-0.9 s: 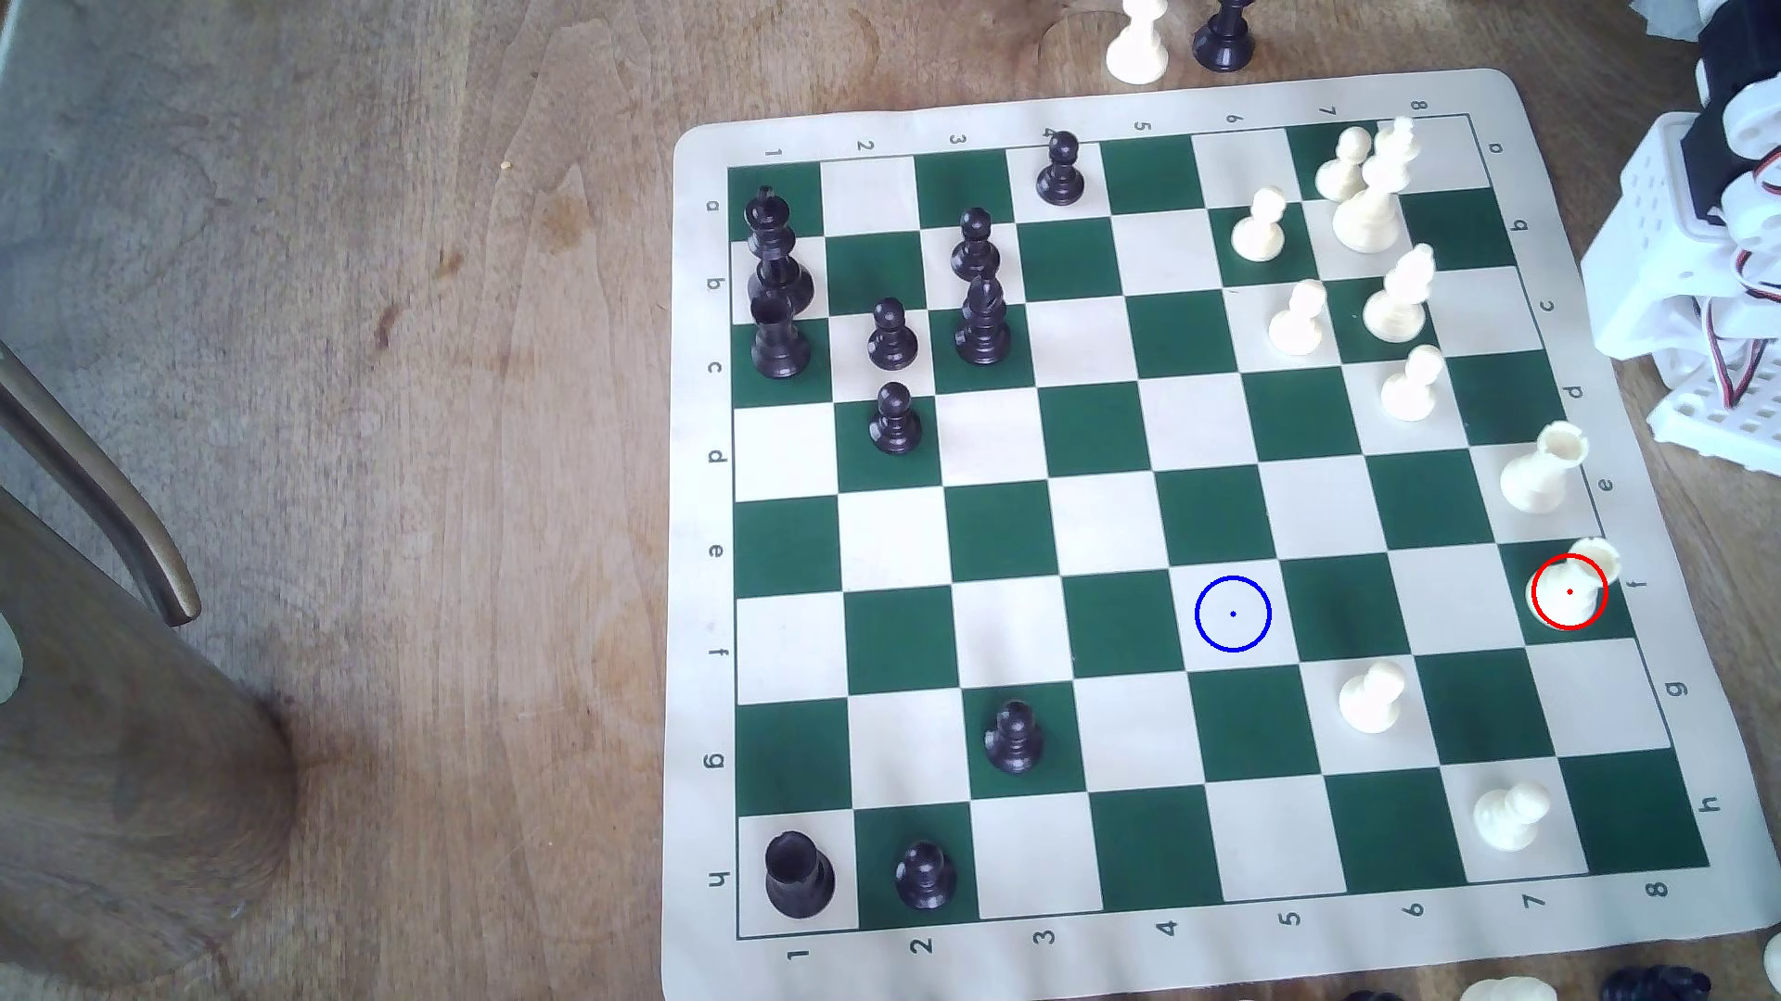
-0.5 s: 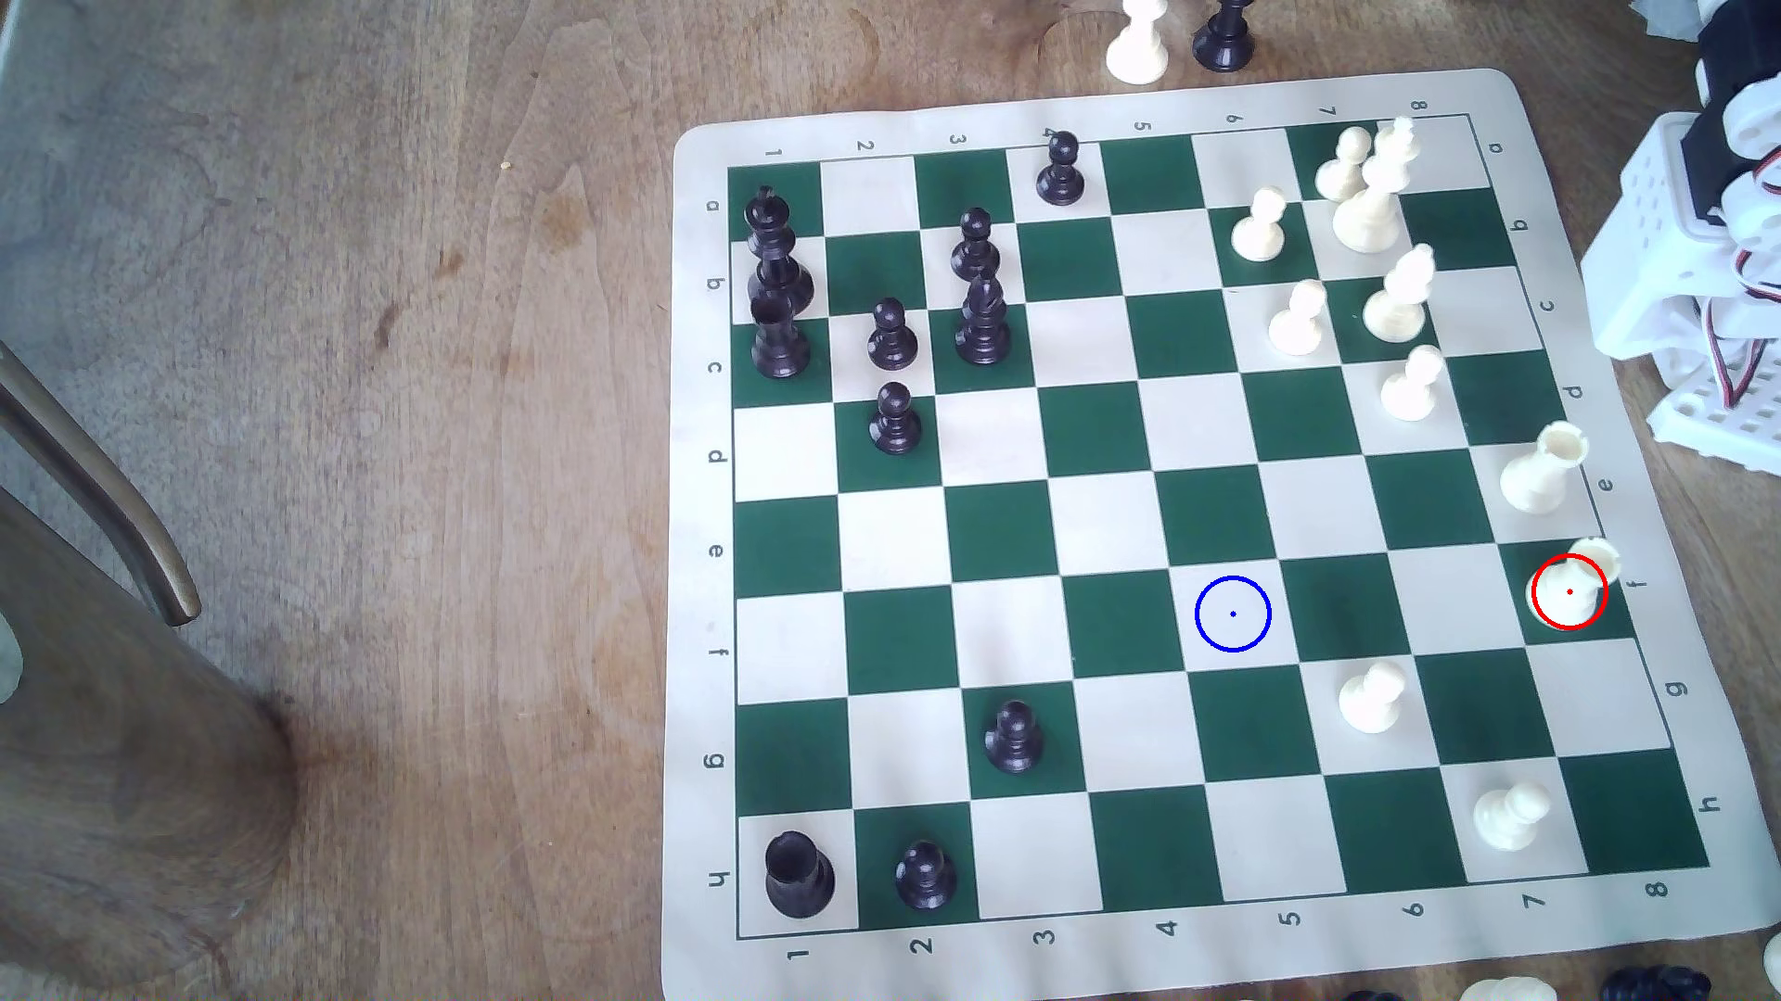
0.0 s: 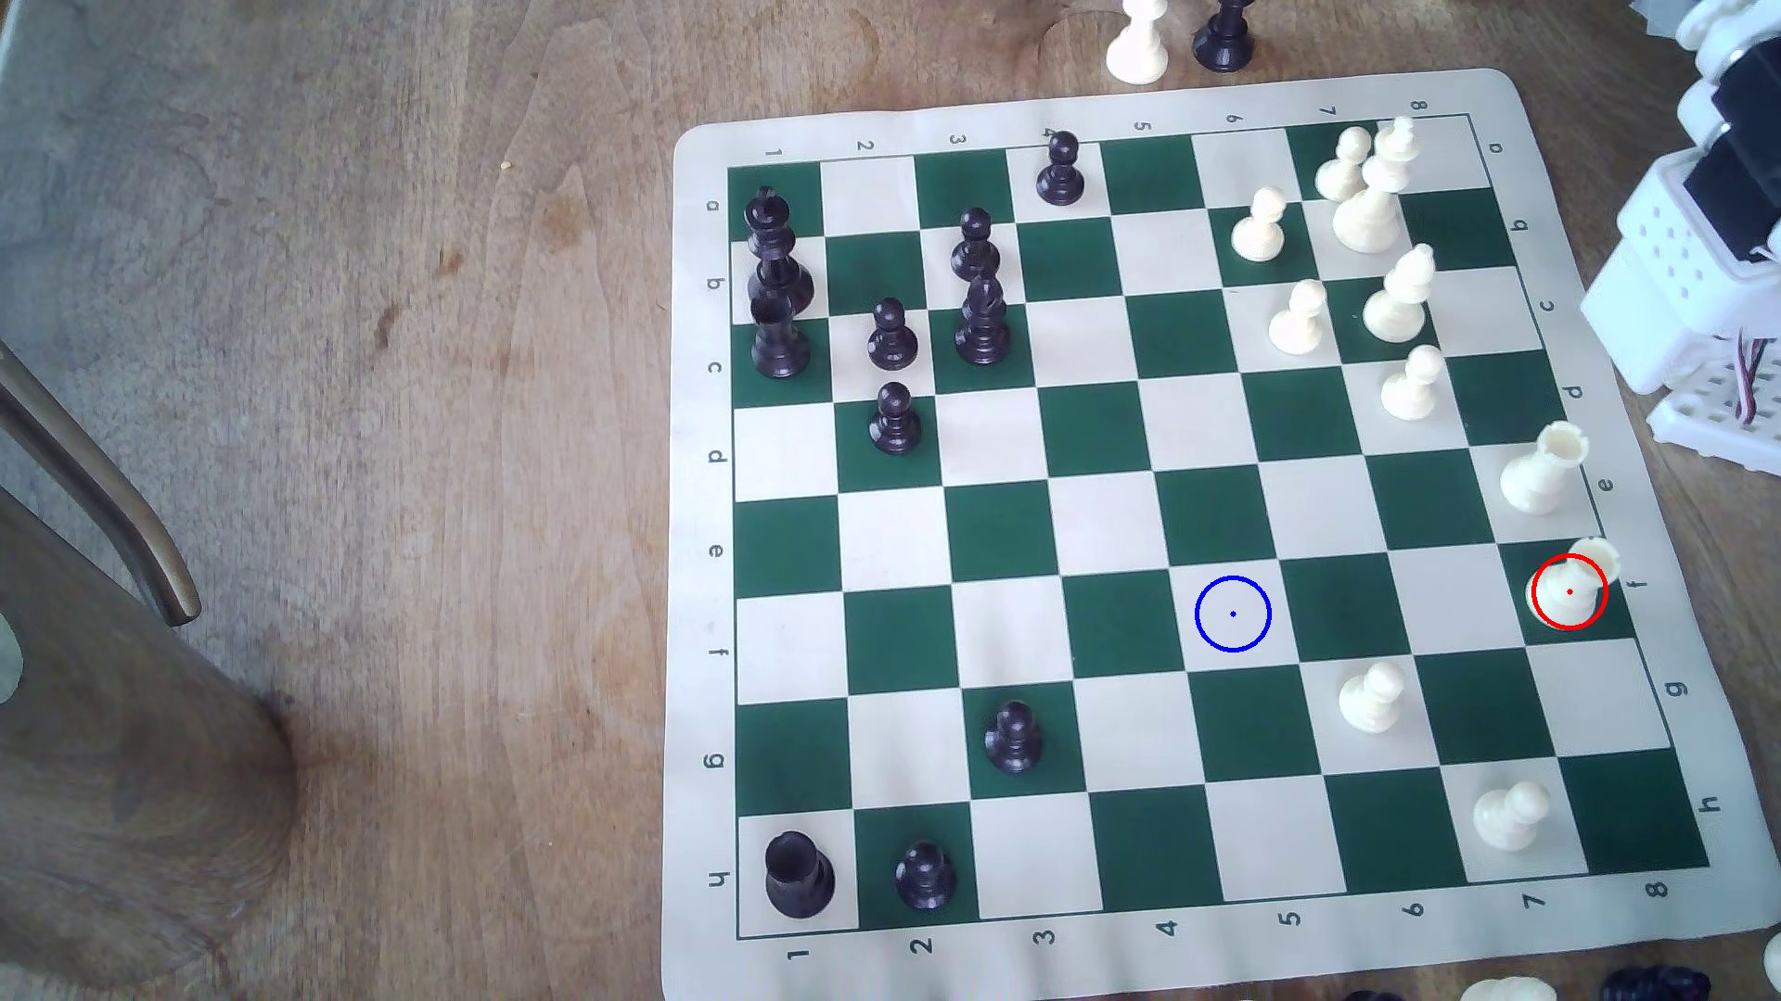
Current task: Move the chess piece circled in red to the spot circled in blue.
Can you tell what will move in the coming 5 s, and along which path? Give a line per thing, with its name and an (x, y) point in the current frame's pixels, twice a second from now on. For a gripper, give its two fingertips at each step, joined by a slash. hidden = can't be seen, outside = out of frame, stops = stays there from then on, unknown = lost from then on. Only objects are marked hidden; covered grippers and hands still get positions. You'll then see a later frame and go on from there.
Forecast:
white rook: (1572, 581) (1572, 581) (1572, 581) (1572, 581) (1572, 581) (1572, 581) (1572, 581) (1572, 581) (1571, 571) (1552, 549) (1424, 538)
gripper: outside outside (1230, 16)/(1230, 15) (1411, 397)/(1395, 370) (1586, 413)/(1575, 355) (1567, 509)/(1551, 443) (1602, 563)/(1581, 493) (1599, 588)/(1577, 522) (1598, 591)/(1589, 565) (1597, 576)/(1592, 557) (1443, 567)/(1441, 548)

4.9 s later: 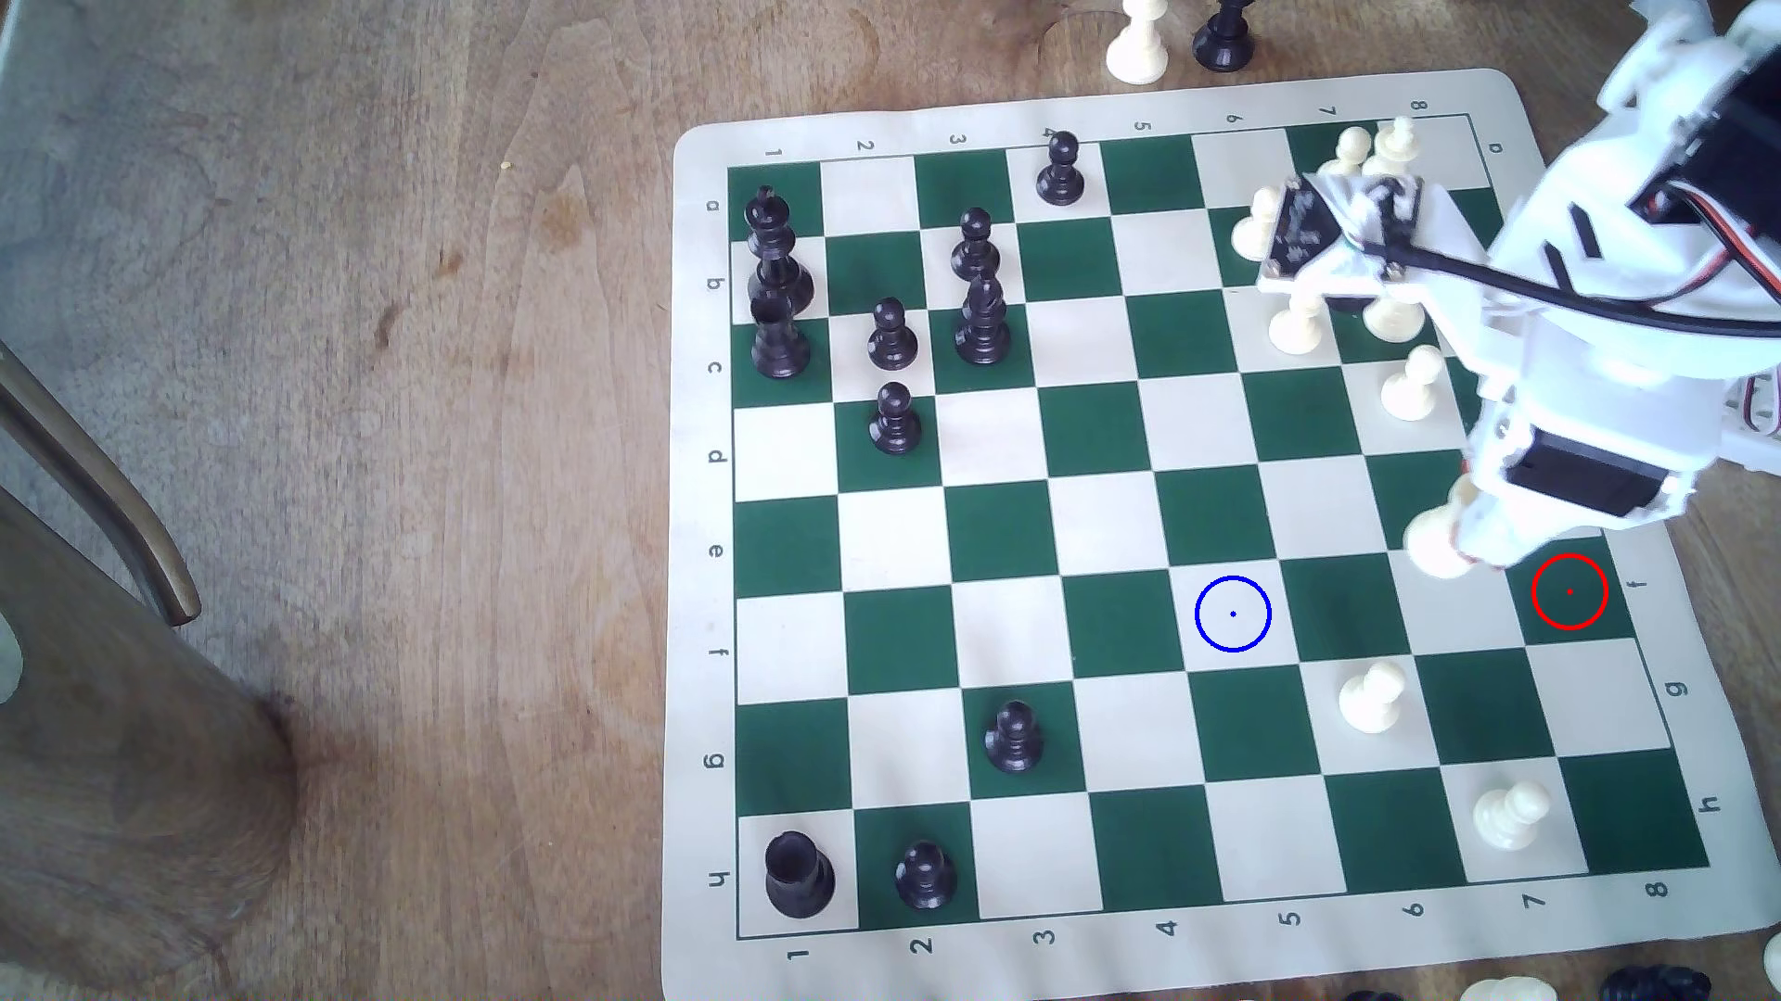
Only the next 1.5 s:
white rook: (1450, 531) (1319, 564) (1239, 590) (1235, 603)
gripper: (1476, 556)/(1473, 537) (1314, 598)/(1314, 581) (1259, 622)/(1260, 604) (1254, 633)/(1255, 616)

